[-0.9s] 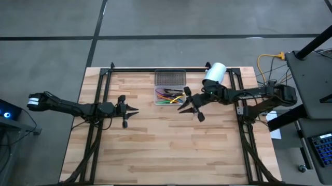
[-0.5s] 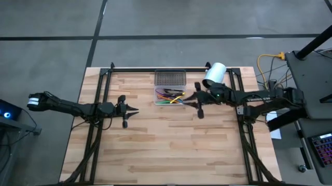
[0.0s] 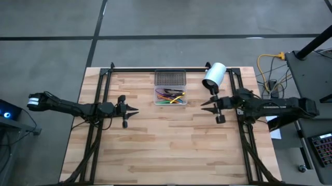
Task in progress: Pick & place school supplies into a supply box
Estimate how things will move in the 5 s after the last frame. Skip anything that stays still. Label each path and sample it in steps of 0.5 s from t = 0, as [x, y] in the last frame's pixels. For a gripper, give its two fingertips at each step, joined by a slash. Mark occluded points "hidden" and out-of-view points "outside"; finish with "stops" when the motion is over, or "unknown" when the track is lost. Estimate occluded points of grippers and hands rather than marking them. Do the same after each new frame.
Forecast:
robot's right gripper: [200, 107]/[200, 105] [210, 108]/[209, 105] [214, 98]/[214, 96] [213, 102]/[213, 100] [212, 95]/[213, 93] [212, 95]/[213, 93] [212, 95]/[213, 93] [212, 95]/[213, 93] [212, 95]/[213, 93] [212, 95]/[213, 93] [210, 99]/[211, 97]

